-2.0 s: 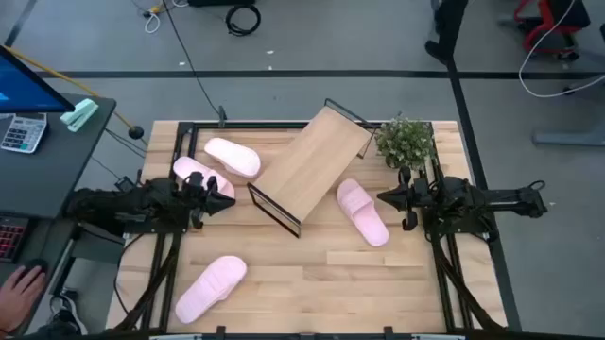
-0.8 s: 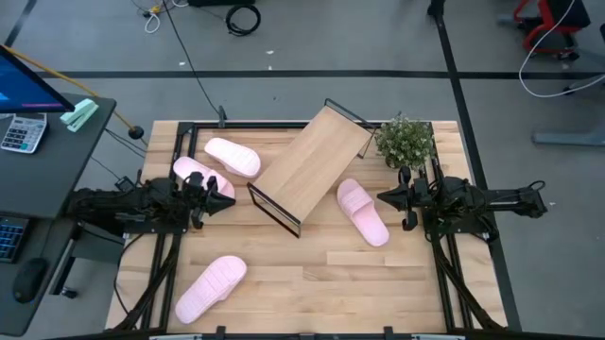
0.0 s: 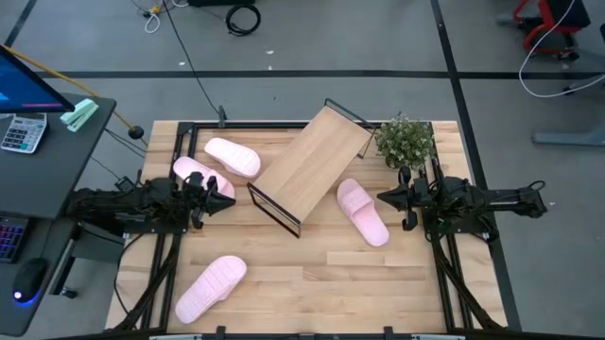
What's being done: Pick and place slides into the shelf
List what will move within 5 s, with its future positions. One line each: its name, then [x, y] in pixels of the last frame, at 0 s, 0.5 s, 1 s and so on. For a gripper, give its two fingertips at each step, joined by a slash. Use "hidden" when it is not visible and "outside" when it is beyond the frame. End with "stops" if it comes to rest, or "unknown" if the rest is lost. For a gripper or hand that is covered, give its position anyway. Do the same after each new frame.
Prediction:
robot's left gripper: [236, 202]/[235, 203] [236, 202]/[235, 204] [236, 202]/[235, 203] [236, 202]/[235, 203] [236, 201]/[235, 203] [236, 189]/[236, 190] [228, 176]/[227, 178] [209, 151]/[209, 155] [211, 154]/[213, 158] [210, 152]/[215, 154] [209, 165]/[217, 166]
robot's right gripper: [377, 196]/[377, 195] [377, 196]/[377, 195] [377, 196]/[377, 195] [377, 196]/[377, 195] [377, 196]/[377, 195] [379, 186]/[379, 186] [390, 166]/[389, 165] [374, 157]/[374, 156] [368, 149]/[368, 148] stops

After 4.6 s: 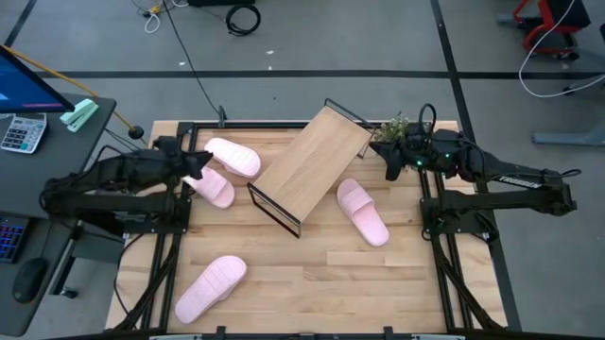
pink slide sandal: [203, 182] [203, 182] [203, 182] [203, 182] [203, 182] [203, 182] [203, 182] [203, 182] [204, 183] [202, 182] [214, 164]
robot's left gripper: [209, 153]/[214, 154] [210, 164]/[219, 166] [202, 161]/[213, 164] [195, 164]/[208, 169] [197, 168]/[213, 174] [201, 171]/[215, 177] [204, 175]/[219, 179] [209, 178]/[223, 184] [205, 194]/[214, 198] [214, 191]/[215, 192] [209, 188]/[209, 189]
robot's right gripper: [369, 144]/[369, 143] [368, 147]/[368, 147] [366, 152]/[367, 152] stops

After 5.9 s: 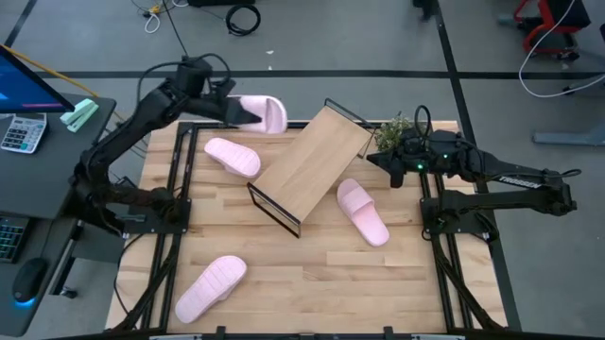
pink slide sandal: [251, 113] [284, 109] [309, 106] [325, 109] [338, 113] [336, 120] [335, 127] [337, 130] [340, 133] [342, 136] [344, 138]
robot's left gripper: [263, 120]/[263, 120] [297, 117]/[298, 117] [320, 112]/[321, 112] [338, 129]/[338, 129] [349, 122]/[349, 122] [345, 133]/[345, 133] [346, 140]/[347, 140] [347, 142]/[348, 142] [347, 141]/[348, 142] [351, 144]/[352, 144] [352, 146]/[353, 146]
robot's right gripper: [366, 157]/[366, 157] [365, 167]/[365, 166] [395, 145]/[395, 145] [399, 151]/[399, 150] [394, 154]/[395, 153] [392, 154]/[392, 154] stops

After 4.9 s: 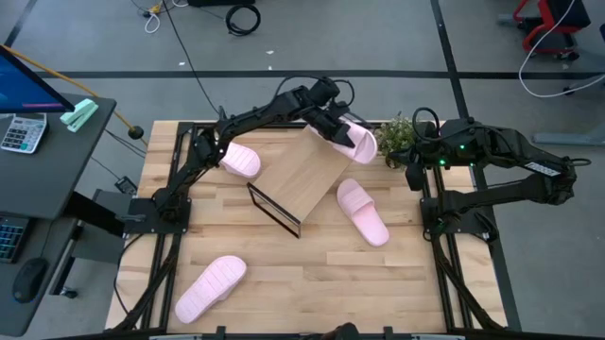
robot's left gripper: [353, 146]/[353, 146] [350, 148]/[351, 148] [350, 147]/[352, 148] [353, 144]/[356, 147] [353, 138]/[358, 142] [353, 136]/[359, 140] [356, 137]/[361, 141] [354, 134]/[360, 138] stops

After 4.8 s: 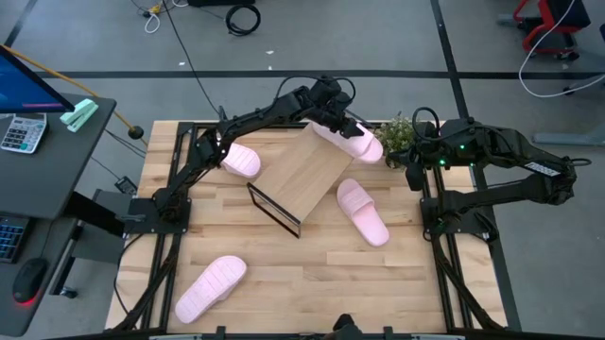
robot's left gripper: [356, 130]/[363, 134] [352, 130]/[359, 134] [344, 128]/[352, 131] [338, 120]/[345, 123] [320, 130]/[327, 137] [316, 153]/[325, 166] [312, 179]/[323, 192] [304, 203]/[316, 217] [296, 225]/[307, 239] [291, 228]/[303, 242] [306, 214]/[318, 227]
robot's right gripper: [387, 156]/[388, 156] [387, 157]/[388, 156] [387, 157]/[388, 156] [387, 157]/[388, 156] [387, 157]/[388, 156] [387, 159]/[388, 158] [390, 164]/[391, 163] [391, 180]/[391, 179] [391, 196]/[391, 196] [384, 219]/[384, 219] [387, 218]/[387, 216]

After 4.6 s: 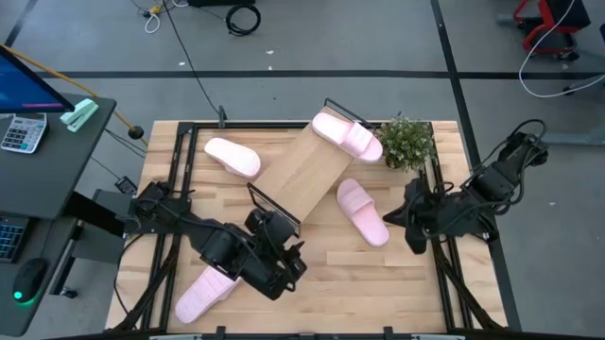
robot's left gripper: [292, 227]/[304, 241] [309, 210]/[322, 223] [310, 203]/[323, 215] [310, 205]/[323, 217] [310, 205]/[323, 217] [310, 206]/[323, 219] [311, 207]/[323, 220] stops
robot's right gripper: [383, 220]/[384, 219] [390, 216]/[390, 214] [386, 222]/[387, 213] [390, 234]/[396, 224] [387, 238]/[396, 236] [381, 226]/[391, 224] [386, 228]/[395, 224] [386, 234]/[396, 234] [385, 231]/[395, 232] [380, 233]/[388, 231] [380, 243]/[391, 241]

